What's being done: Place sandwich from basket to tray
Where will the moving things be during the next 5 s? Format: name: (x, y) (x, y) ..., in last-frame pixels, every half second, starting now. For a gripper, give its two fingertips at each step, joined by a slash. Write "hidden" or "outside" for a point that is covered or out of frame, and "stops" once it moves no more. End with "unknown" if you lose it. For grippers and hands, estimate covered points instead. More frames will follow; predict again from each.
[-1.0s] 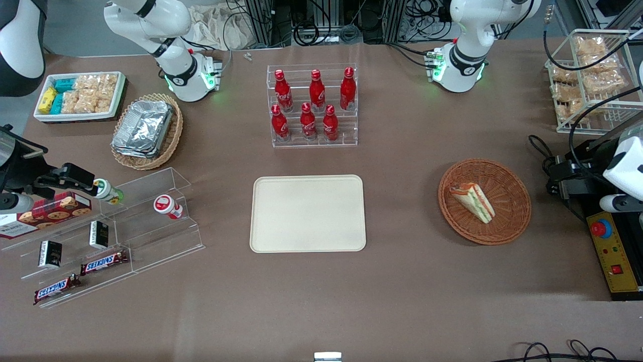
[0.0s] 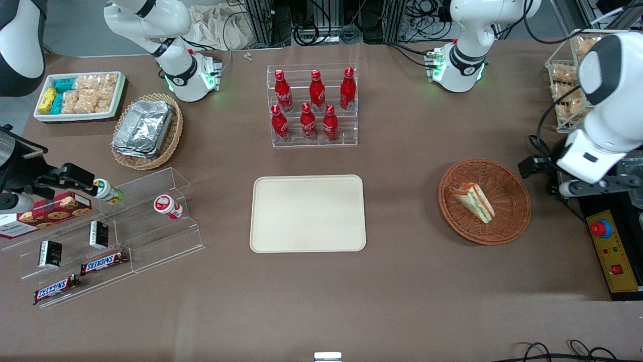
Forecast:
wrapped triangular sandwich: (473, 202) (473, 202) (473, 202) (473, 202) (473, 202) (474, 202) (485, 198) (495, 194) (464, 191) (415, 202) (384, 209)
gripper: (524, 176)/(561, 171) (499, 175)/(531, 167) (484, 191)/(511, 180) (473, 198)/(497, 185) (464, 203)/(486, 189) (464, 204)/(481, 190) (471, 202)/(477, 196) (493, 188)/(497, 185) (471, 185)/(476, 182) (408, 190)/(412, 189) (361, 199)/(365, 199)

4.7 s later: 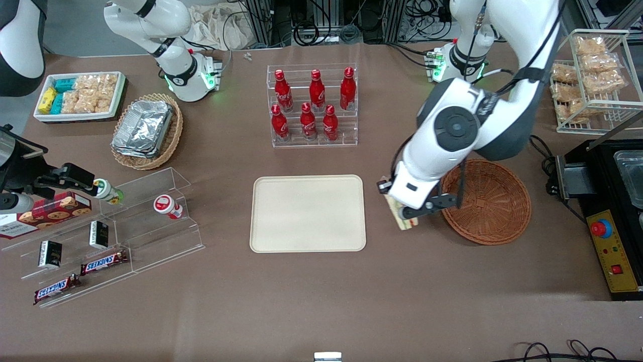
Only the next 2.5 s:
wrapped triangular sandwich: (400, 207) (376, 210) (352, 213) (343, 214) stops
gripper: (392, 194)/(396, 193) (350, 204)/(354, 203) (342, 209)/(345, 209) (336, 208)/(349, 207) (347, 205)/(377, 201) (417, 198)/(452, 193)

